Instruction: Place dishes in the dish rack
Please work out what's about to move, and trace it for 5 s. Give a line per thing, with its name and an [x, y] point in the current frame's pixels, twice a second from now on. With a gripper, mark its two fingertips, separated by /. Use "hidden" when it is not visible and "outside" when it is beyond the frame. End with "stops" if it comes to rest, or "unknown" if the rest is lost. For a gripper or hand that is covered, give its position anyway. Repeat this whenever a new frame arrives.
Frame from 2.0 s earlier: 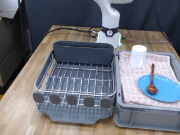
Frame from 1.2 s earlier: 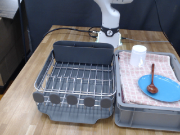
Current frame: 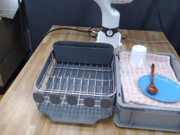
brown wooden spoon: [152, 80] [152, 80] [152, 80] [152, 80] [152, 80] [152, 80] [152, 80] [152, 80] [152, 80] [151, 79] [154, 75]
gripper: outside [147, 14]/[169, 16] [147, 28]/[169, 30] [152, 42]/[174, 44] [154, 54]/[175, 58] [151, 64]/[171, 68] [146, 69]/[166, 74] [144, 72]/[162, 77] [146, 74]/[155, 77] [149, 75]/[151, 76] [151, 73]/[154, 73]

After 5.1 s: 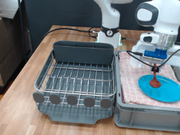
brown wooden spoon: [155, 74] [155, 60] [149, 53] [132, 46] [119, 37] [116, 35] [113, 31] [111, 31] [108, 32] [107, 32] [105, 33]
gripper: [152, 71]/[155, 72] [154, 58]/[156, 59] [149, 52]/[152, 52] [136, 44]/[138, 45] [127, 36]/[128, 37] [124, 34]/[125, 35] [119, 30]/[120, 31] [113, 30]/[113, 31] [112, 31]/[113, 32] [111, 30]/[111, 31] [110, 30]/[110, 31]

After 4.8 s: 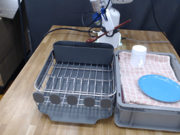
brown wooden spoon: [107, 32] [103, 35] [98, 39] [93, 43] [92, 47] stops
gripper: [111, 30]/[111, 31] [107, 32]/[108, 33] [102, 37]/[102, 37] [97, 41]/[97, 42] [95, 41]/[95, 44] [95, 39]/[96, 47] [100, 33]/[101, 41] [106, 26]/[114, 34] [107, 26]/[118, 33] [114, 27]/[131, 33] [128, 30]/[147, 36]

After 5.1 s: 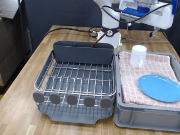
blue plate: [161, 88] [161, 88] [161, 88] [161, 88] [161, 88] [161, 88] [161, 88] [162, 89] [163, 89] [160, 87] [157, 84]
gripper: [130, 31]/[149, 37] [136, 42]/[156, 46] [137, 55]/[157, 57] [137, 59]/[156, 60] [138, 67]/[157, 67] [138, 71]/[156, 72] [141, 73]/[159, 74] [142, 77]/[160, 77] [145, 77]/[157, 78] [149, 78]/[150, 78] [145, 73]/[146, 73]

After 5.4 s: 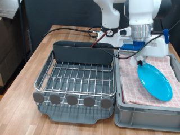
blue plate: [155, 82] [148, 73] [141, 63] [132, 59] [109, 48] [92, 42] [77, 38] [61, 37] [55, 35] [51, 40] [52, 48]
gripper: [141, 65]/[141, 65] [135, 56]/[136, 56] [129, 45]/[129, 45] [125, 41]/[125, 41] [101, 25]/[102, 26] [88, 21]/[88, 21] [73, 17]/[74, 17] [54, 15]/[54, 16] [52, 14]/[53, 14] [47, 16]/[48, 17] [47, 29]/[47, 29]

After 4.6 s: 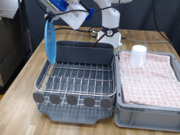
blue plate: [51, 41] [53, 50] [55, 59] [54, 63] [53, 67] [52, 70] stops
gripper: [47, 19]/[47, 19] [47, 31]/[48, 32] [51, 40]/[51, 40] [52, 43]/[52, 43] [53, 45]/[53, 45] [51, 44]/[56, 48] [47, 41]/[64, 50] [47, 37]/[67, 46] [47, 26]/[68, 35] [61, 24]/[82, 31] [85, 20]/[107, 25]

